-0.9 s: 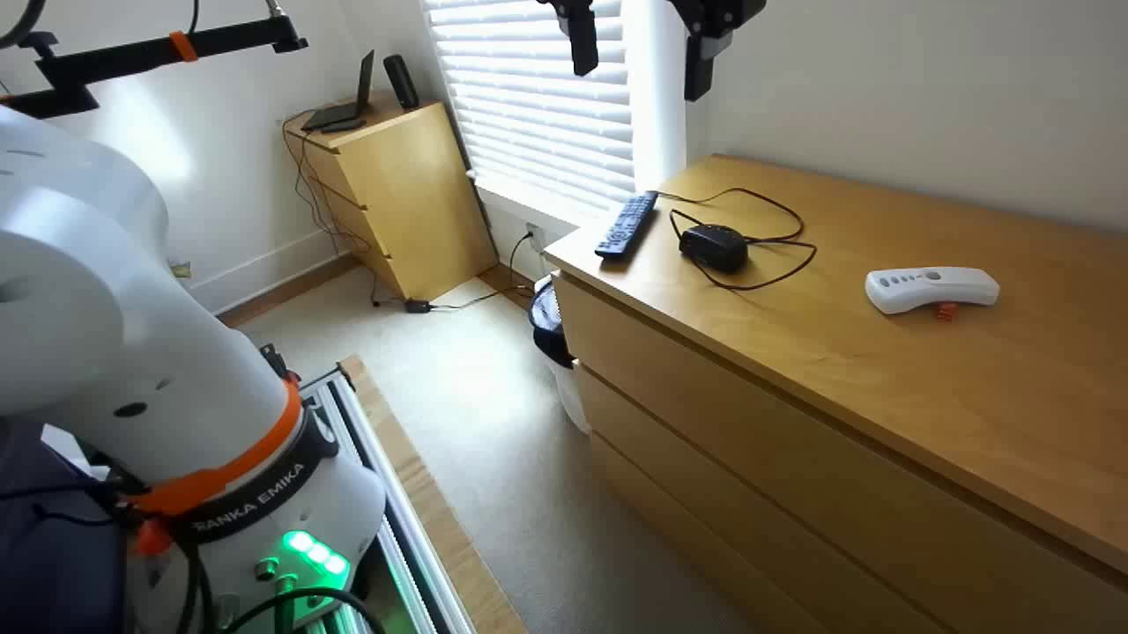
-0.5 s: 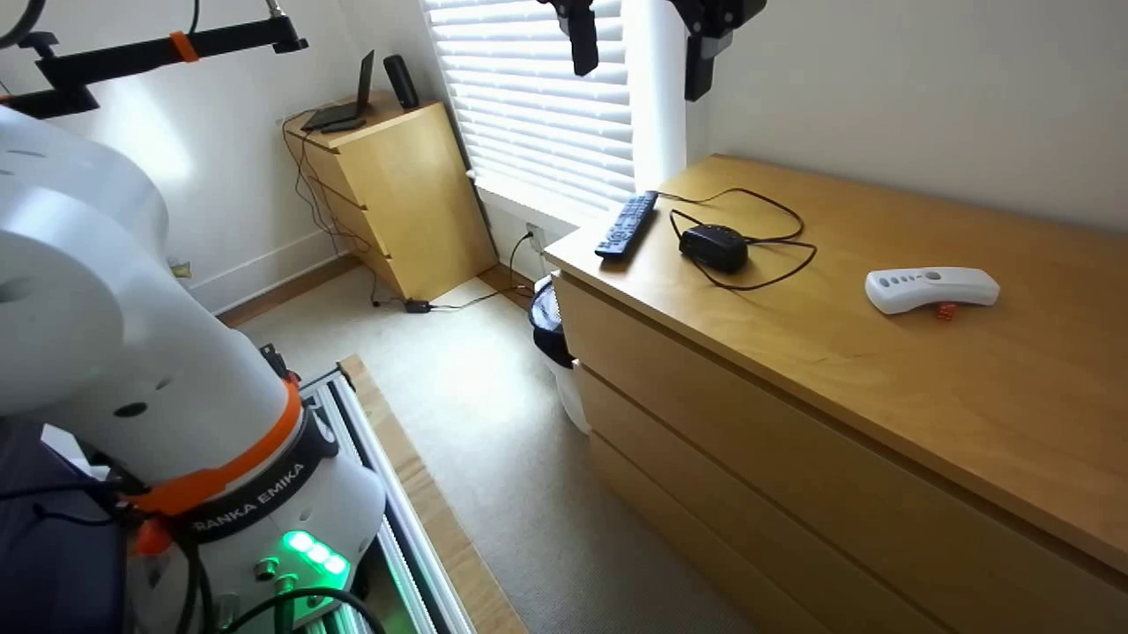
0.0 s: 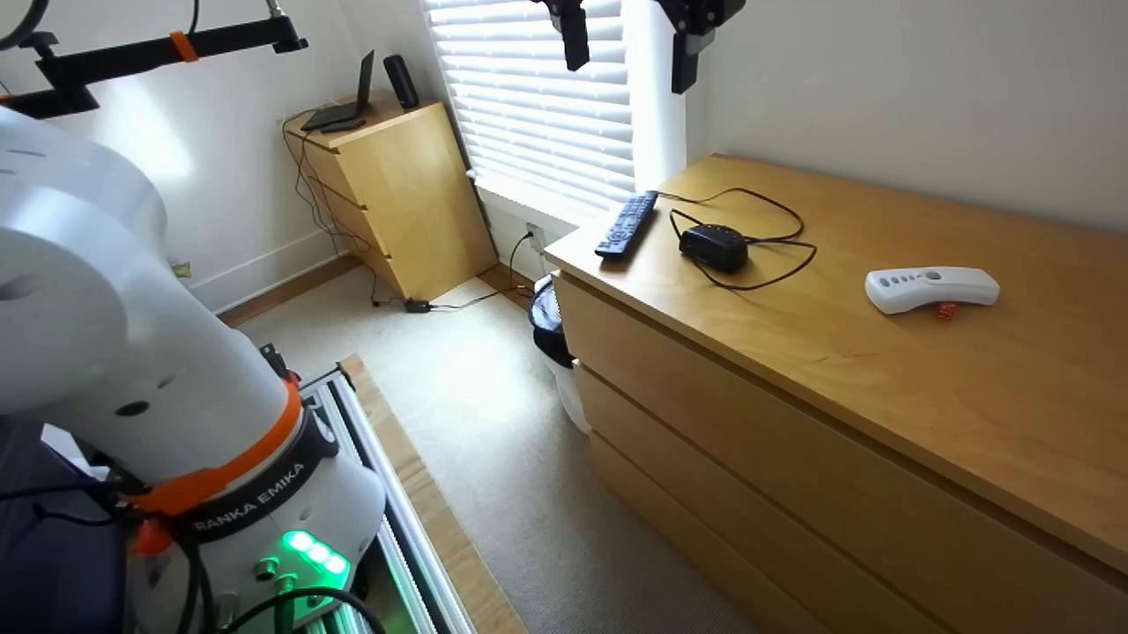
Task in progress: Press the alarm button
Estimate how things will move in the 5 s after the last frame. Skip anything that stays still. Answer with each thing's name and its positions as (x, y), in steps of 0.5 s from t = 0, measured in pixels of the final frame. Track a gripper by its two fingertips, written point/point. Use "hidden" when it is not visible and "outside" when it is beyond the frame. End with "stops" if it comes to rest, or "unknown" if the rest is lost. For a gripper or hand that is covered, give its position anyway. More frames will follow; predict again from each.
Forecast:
gripper: (682, 90)/(584, 71) (683, 105)/(607, 104) (665, 154)/(642, 153) (679, 187)/(679, 187) (680, 198)/(680, 198) (673, 193)/(672, 193) (671, 184)/(671, 184) (697, 191)/(696, 191) (706, 202)/(705, 202) (720, 233)/(719, 233) (727, 236)/(727, 236)

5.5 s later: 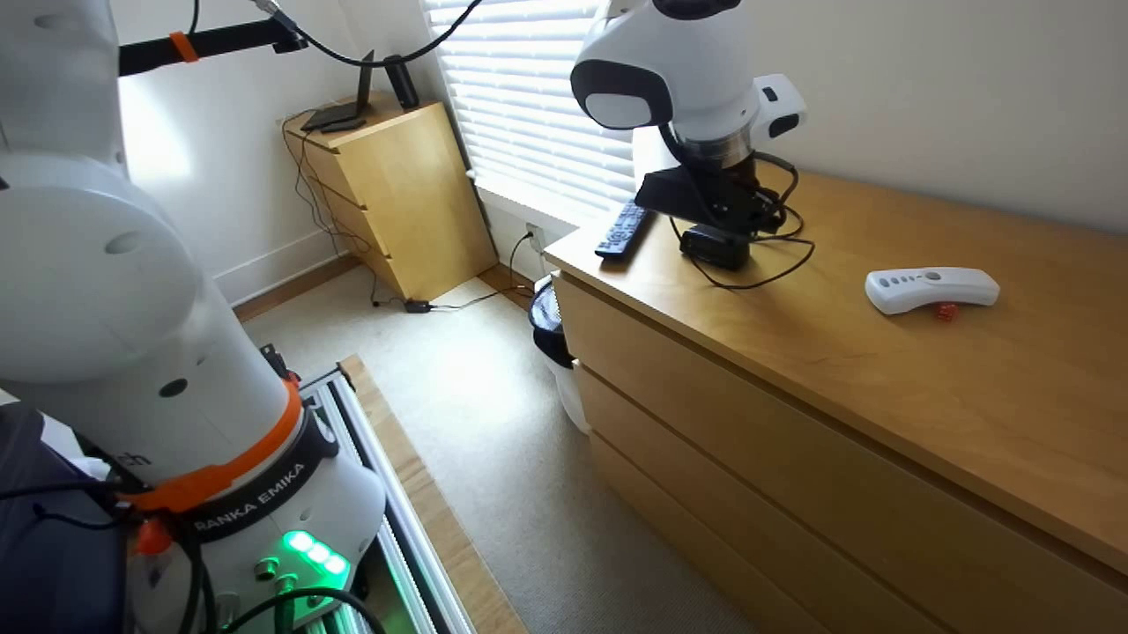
gripper: (730, 229)/(729, 229) (729, 223)/(729, 223) (731, 224)/(731, 224) (732, 227)/(731, 227) (734, 229)/(734, 229) (738, 232)/(738, 231) (744, 205)/(743, 205) (770, 215)/(753, 210) (808, 196)/(749, 187) (754, 131)/(686, 119) (733, 132)/(668, 116)

